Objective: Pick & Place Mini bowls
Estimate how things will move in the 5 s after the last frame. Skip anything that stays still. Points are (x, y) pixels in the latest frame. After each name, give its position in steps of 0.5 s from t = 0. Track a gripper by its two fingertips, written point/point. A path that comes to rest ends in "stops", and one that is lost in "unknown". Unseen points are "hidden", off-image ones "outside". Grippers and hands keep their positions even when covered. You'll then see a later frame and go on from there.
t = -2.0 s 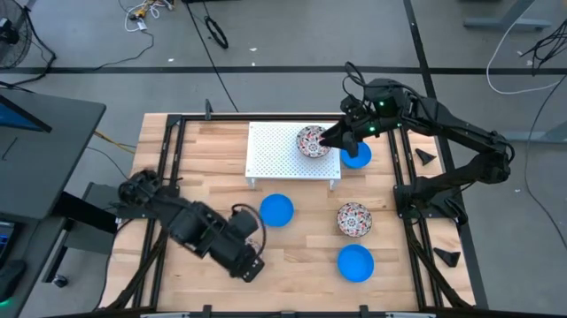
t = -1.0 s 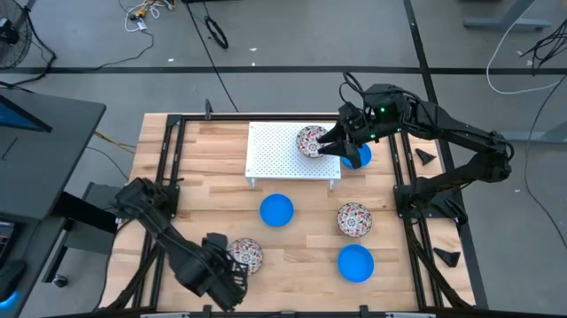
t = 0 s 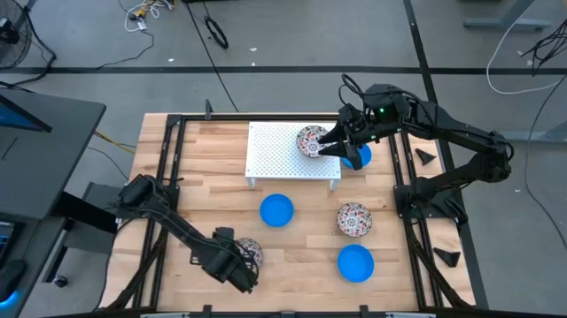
floral patterned mini bowl: (245, 256) (246, 256) (247, 256) (248, 257) (245, 255) (239, 251) (234, 239) (237, 223) (242, 208) (251, 196) (268, 190)
robot's left gripper: (220, 255)/(228, 256) (224, 253)/(232, 254) (230, 258)/(237, 259) (233, 258)/(235, 259) (230, 252)/(231, 252) (226, 248)/(227, 249) (221, 236)/(222, 236) (227, 220)/(228, 220) (234, 203)/(235, 203) (239, 194)/(240, 194) (260, 183)/(261, 183)
robot's right gripper: (319, 152)/(318, 143) (319, 152)/(318, 143) (319, 152)/(318, 142) (319, 152)/(318, 143) (319, 152)/(318, 143) (319, 153)/(318, 142) (320, 153)/(318, 142) (321, 159)/(318, 144) (323, 173)/(319, 157) (325, 183)/(319, 166) (333, 184)/(326, 167)

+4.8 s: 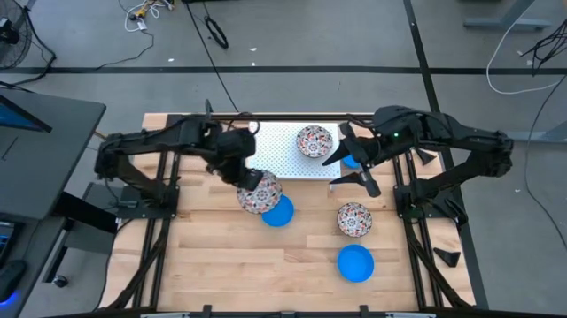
floral patterned mini bowl: (260, 192) (281, 186) (280, 191) (279, 196) (278, 202) (275, 211) (275, 219) (275, 227) (275, 235) stops
robot's left gripper: (250, 187)/(250, 187) (269, 181)/(270, 182) (273, 184)/(274, 184) (271, 190)/(272, 191) (266, 194)/(267, 194) (265, 202)/(265, 203) (272, 214)/(272, 214) (275, 224)/(275, 225) stops
robot's right gripper: (329, 183)/(323, 165) (335, 192)/(327, 174) (318, 209)/(310, 192) (305, 213)/(296, 197) (302, 216)/(293, 201) (303, 219)/(293, 206) (303, 231)/(290, 220) (305, 238)/(292, 230) (300, 236)/(295, 233) stops

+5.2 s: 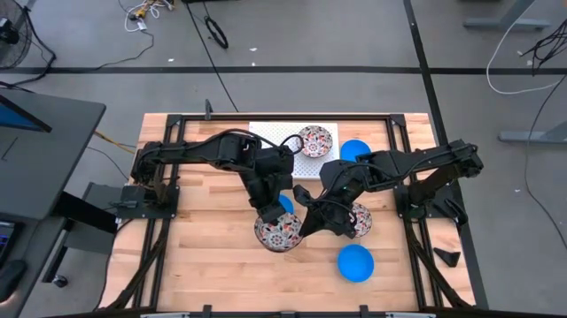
floral patterned mini bowl: (278, 231) (279, 228) (279, 226) (285, 223) (289, 221) (289, 207) (289, 193) (295, 173) (302, 151) (309, 129) (312, 129)
robot's left gripper: (274, 225)/(275, 227) (273, 222)/(276, 228) (271, 222)/(275, 229) (271, 215)/(276, 221) (271, 203)/(277, 208) (256, 189)/(262, 196) (245, 189)/(249, 197) stops
robot's right gripper: (301, 234)/(300, 234) (301, 233)/(300, 233) (301, 233)/(301, 233) (307, 229)/(307, 229) (309, 228)/(309, 228) (308, 221)/(308, 221) (304, 206)/(304, 206) (307, 189)/(307, 189) (310, 168)/(310, 168) (317, 145)/(317, 145) (321, 144)/(321, 144)

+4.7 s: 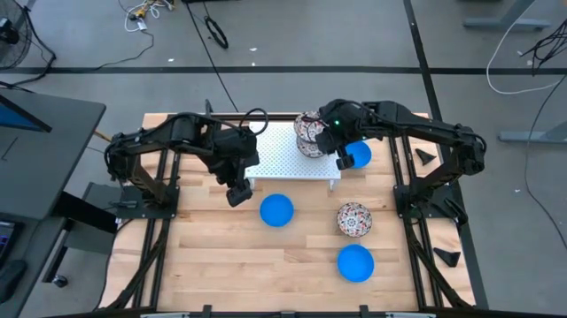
floral patterned mini bowl: (312, 127) (312, 129) (313, 132) (314, 135) (314, 139) stops
robot's left gripper: (246, 188)/(250, 197) (246, 187)/(250, 196) (246, 187)/(250, 196) (246, 187)/(250, 196) (246, 187)/(250, 196) (247, 187)/(250, 196) (246, 187)/(250, 197) (247, 182)/(251, 192) (248, 170)/(254, 179) stops
robot's right gripper: (319, 142)/(319, 142) (321, 144)/(321, 144) (321, 145)/(321, 145) (320, 146)/(320, 146) (321, 156)/(321, 156) (320, 155)/(320, 153) (320, 156)/(319, 152) (313, 148)/(313, 143) (314, 139)/(314, 133) (328, 144)/(329, 134) (338, 156)/(340, 144)

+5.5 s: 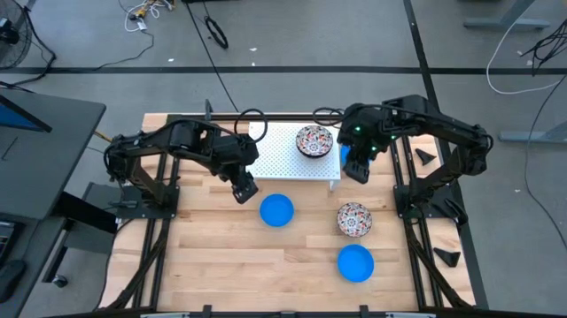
floral patterned mini bowl: (354, 220) (354, 220) (354, 220) (354, 220) (354, 220) (354, 220) (354, 220) (357, 219) (359, 217) (360, 215) (362, 210)
robot's right gripper: (343, 170)/(346, 160) (343, 179)/(348, 171) (343, 188)/(351, 181) (346, 206)/(355, 200) (337, 222)/(347, 218) (334, 230)/(343, 224) (334, 228)/(343, 223) (343, 230)/(346, 228) (347, 226)/(348, 226) (348, 228)/(348, 228) (353, 225)/(353, 224)

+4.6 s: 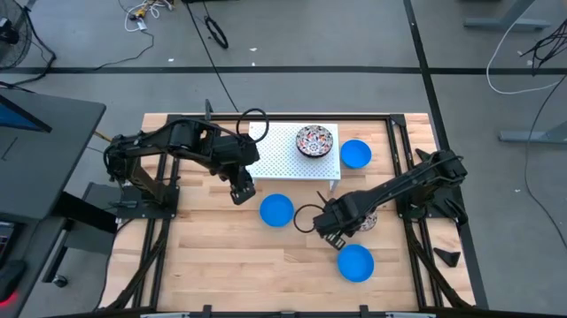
floral patterned mini bowl: (360, 215) (362, 209) (358, 203) (349, 192) (339, 178) (334, 164) (326, 145) (317, 132) (314, 131) (314, 135) (315, 137)
robot's right gripper: (350, 228)/(350, 227) (354, 224)/(355, 223) (353, 222)/(354, 221) (354, 216)/(354, 215) (349, 195)/(348, 195) (345, 174)/(344, 174) (338, 161)/(337, 161) (328, 146)/(327, 146) (326, 148)/(326, 148) (326, 151)/(325, 150) (326, 146)/(325, 145)

